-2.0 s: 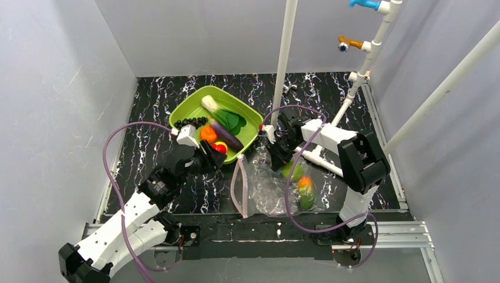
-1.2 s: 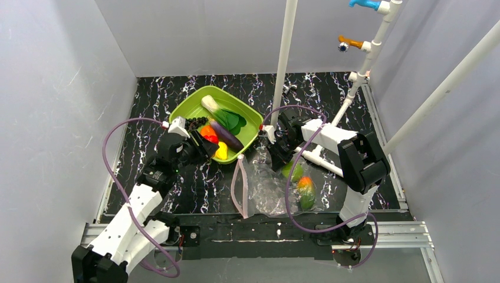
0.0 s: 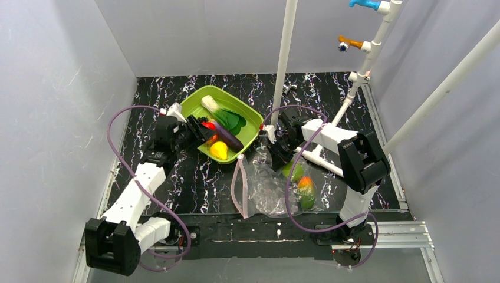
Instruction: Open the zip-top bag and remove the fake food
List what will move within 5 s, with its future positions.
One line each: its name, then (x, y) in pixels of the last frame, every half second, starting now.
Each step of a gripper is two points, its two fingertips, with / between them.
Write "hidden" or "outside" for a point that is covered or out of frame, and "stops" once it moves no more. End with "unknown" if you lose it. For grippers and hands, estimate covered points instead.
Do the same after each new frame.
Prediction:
red apple: (208, 127) (202, 121) (199, 120) (202, 123) stops
robot's left gripper: (207, 136)/(214, 132) (200, 130)/(207, 124) (194, 127)/(203, 122) (184, 123)/(202, 112) (178, 129)/(194, 118) (192, 142)/(205, 133) (208, 155)/(222, 150) (216, 163)/(230, 159) (223, 168)/(238, 167) (226, 173)/(242, 174) (222, 181)/(235, 182)
robot's right gripper: (274, 170)/(274, 169) (274, 170)/(274, 169) (274, 169)/(275, 168) (274, 166)/(274, 165) (274, 165)/(275, 164) (277, 168)/(278, 162) (285, 171)/(286, 161) (289, 180)/(287, 167) (291, 185)/(290, 172) stops

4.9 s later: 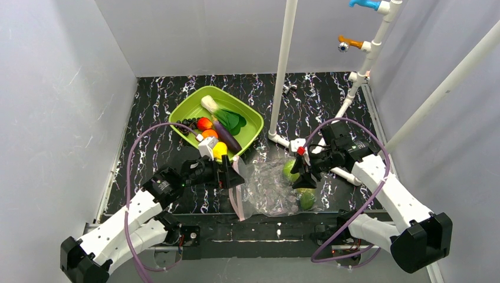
clear zip-top bag: (271, 187) (271, 187) (271, 187) (271, 187) (271, 187) (265, 187) (261, 186) (263, 186) (263, 186) (259, 185) (258, 185)
green apple: (293, 171) (293, 171) (291, 172) (289, 173) (287, 174) (277, 177) (270, 179) (270, 178) (267, 176) (262, 175) (261, 178)
orange-green mango: (305, 192) (305, 192) (305, 193) (305, 193) (305, 193) (297, 196) (288, 199) (288, 199) (287, 195) stops
robot's left gripper: (228, 178)/(244, 180) (223, 186)/(231, 186) (233, 188)/(240, 189) (239, 187)/(246, 187) (242, 188)/(250, 188) (247, 188)/(251, 188) (249, 189)/(256, 189) (257, 186)/(264, 187) (264, 185)/(268, 187) (248, 178)/(258, 188) (244, 180)/(256, 190)
robot's right gripper: (292, 186)/(290, 173) (291, 182)/(291, 169) (298, 177)/(299, 162) (300, 178)/(297, 167) (298, 178)/(294, 164) (286, 180)/(286, 178) (281, 182)/(279, 179) (281, 182)/(277, 172) (275, 177)/(275, 177) stops

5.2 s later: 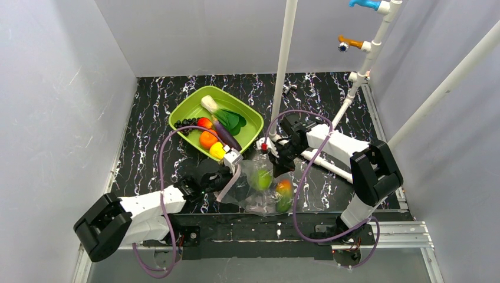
green apple: (261, 179) (259, 177) (256, 176) (253, 177) (251, 177) (250, 178) (249, 180) (249, 181) (247, 183) (240, 186) (235, 187)
orange-green mango: (284, 195) (281, 195) (280, 194) (280, 194) (279, 193) (278, 194) (277, 196) (277, 199) (278, 199) (286, 190) (294, 182)
robot's left gripper: (245, 180)/(256, 191) (245, 178)/(257, 193) (239, 177)/(252, 193) (237, 179)/(250, 194) (236, 180)/(249, 196) (236, 175)/(250, 192) (237, 174)/(250, 192) (241, 177)/(251, 190) (242, 180)/(251, 194) (235, 183)/(245, 197) (233, 184)/(244, 197)
robot's right gripper: (273, 176)/(273, 176) (269, 179)/(269, 179) (270, 174)/(268, 167) (266, 182)/(257, 166) (260, 179)/(258, 173) (260, 181)/(259, 181) (257, 185)/(257, 185) (259, 186)/(259, 186) (262, 183)/(262, 183) (272, 173)/(272, 173) (281, 165)/(281, 165)

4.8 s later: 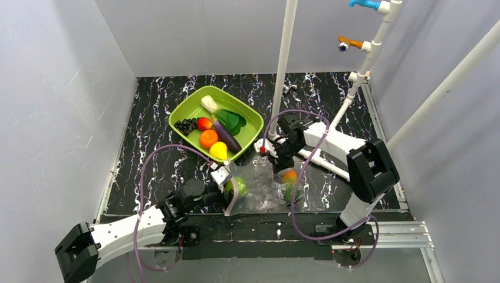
green apple: (236, 188) (234, 186) (230, 182) (225, 172) (218, 158) (212, 145) (206, 128) (200, 119) (197, 116) (196, 116) (195, 121)
orange-green mango: (290, 186) (299, 178) stops
robot's left gripper: (234, 183)/(245, 197) (233, 183)/(244, 196) (226, 178)/(238, 191) (219, 173)/(233, 185) (213, 162)/(229, 173) (202, 143)/(220, 145) (201, 138)/(218, 136) (192, 133)/(209, 129) (189, 129)/(205, 126) (185, 131)/(207, 127) (184, 130)/(206, 125)
robot's right gripper: (274, 172)/(274, 172) (283, 165)/(283, 165) stops

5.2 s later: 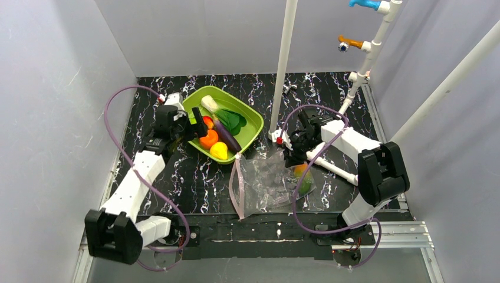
orange-green mango: (302, 178) (302, 180) (302, 180) (302, 180) (302, 180) (301, 180) (301, 181) (301, 181) (295, 182) (288, 181) (281, 179)
robot's left gripper: (184, 131)/(206, 126) (200, 149)/(218, 144) (208, 161)/(222, 156) (214, 167)/(230, 168) (225, 179)/(240, 187) (233, 183)/(246, 195) (228, 178)/(240, 188) (216, 187)/(222, 189) (230, 193)/(235, 193) (241, 189)/(245, 190) (245, 187)/(251, 189)
robot's right gripper: (285, 166)/(284, 162) (286, 167)/(284, 156) (287, 170)/(284, 155) (292, 177)/(287, 160) (296, 193)/(291, 176) (301, 192)/(297, 176) (305, 189)/(302, 174) (308, 188)/(305, 173) (307, 186)/(304, 175) (293, 181)/(293, 181) (291, 176)/(290, 173)

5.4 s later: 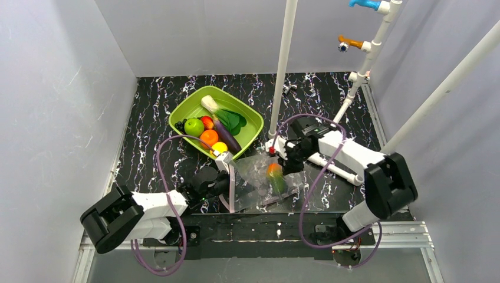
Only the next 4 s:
orange-green mango: (276, 178) (264, 180) (258, 181) (256, 180) (256, 179) (258, 176) (259, 175) (253, 180) (246, 184)
robot's left gripper: (249, 186)/(254, 187) (253, 188)/(258, 188) (254, 185)/(263, 184) (248, 181)/(262, 175) (250, 178)/(262, 173) (255, 174)/(266, 171) (260, 172)/(271, 170) (249, 177)/(260, 177) (242, 182)/(253, 183)
robot's right gripper: (283, 174)/(283, 173) (276, 180)/(276, 179) (270, 187)/(270, 185) (268, 187)/(268, 185) (267, 188)/(267, 186) (268, 186)/(268, 185) (271, 184)/(271, 182) (277, 173)/(277, 171) (282, 175)/(281, 168)

